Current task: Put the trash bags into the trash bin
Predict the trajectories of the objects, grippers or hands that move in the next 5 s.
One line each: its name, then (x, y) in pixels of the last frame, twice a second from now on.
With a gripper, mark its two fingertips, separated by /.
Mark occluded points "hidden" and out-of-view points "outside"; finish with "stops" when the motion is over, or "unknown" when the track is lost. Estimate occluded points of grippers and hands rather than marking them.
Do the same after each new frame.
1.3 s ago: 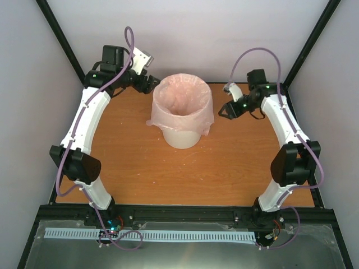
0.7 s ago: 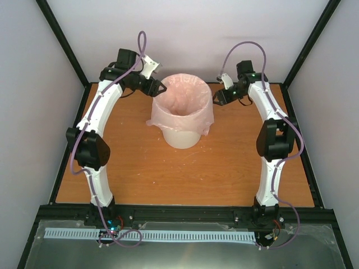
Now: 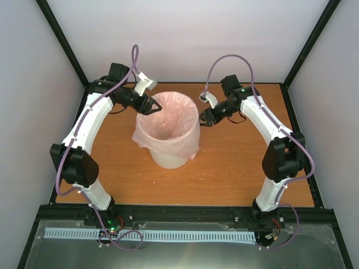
robot's left gripper: (154, 103)/(162, 109) (145, 94)/(155, 105) (175, 118)/(177, 126) (173, 144)/(175, 153) (174, 142)/(177, 151) (173, 143)/(176, 153) (176, 133)/(179, 143) (174, 131)/(178, 142) (172, 125)/(177, 137) (162, 115)/(166, 136) (156, 151)/(153, 162)
robot's right gripper: (196, 124)/(202, 120) (217, 115)/(225, 110) (225, 112)/(233, 104) (224, 118)/(232, 111) (224, 119)/(232, 112) (224, 119)/(231, 112) (221, 110)/(229, 101) (213, 112)/(220, 103) (215, 110)/(222, 99) (215, 100)/(223, 89) (215, 102)/(223, 91)

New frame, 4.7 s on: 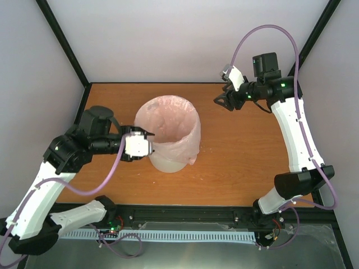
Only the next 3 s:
white trash bin: (167, 136) (169, 134) (172, 123) stops
pink trash bag: (168, 128) (169, 126) (172, 114) (173, 112) stops
robot's left gripper: (154, 135)/(154, 150) (164, 151)/(161, 163) (171, 138)/(172, 152) (151, 129)/(159, 149) (115, 123)/(134, 129) (94, 86)/(118, 89) (91, 89)/(115, 93)
robot's right gripper: (215, 101)/(223, 90) (215, 104)/(223, 94) (215, 104)/(224, 93) (216, 106)/(232, 94) (224, 103)/(242, 93) (236, 79)/(259, 74) (236, 81)/(259, 78)

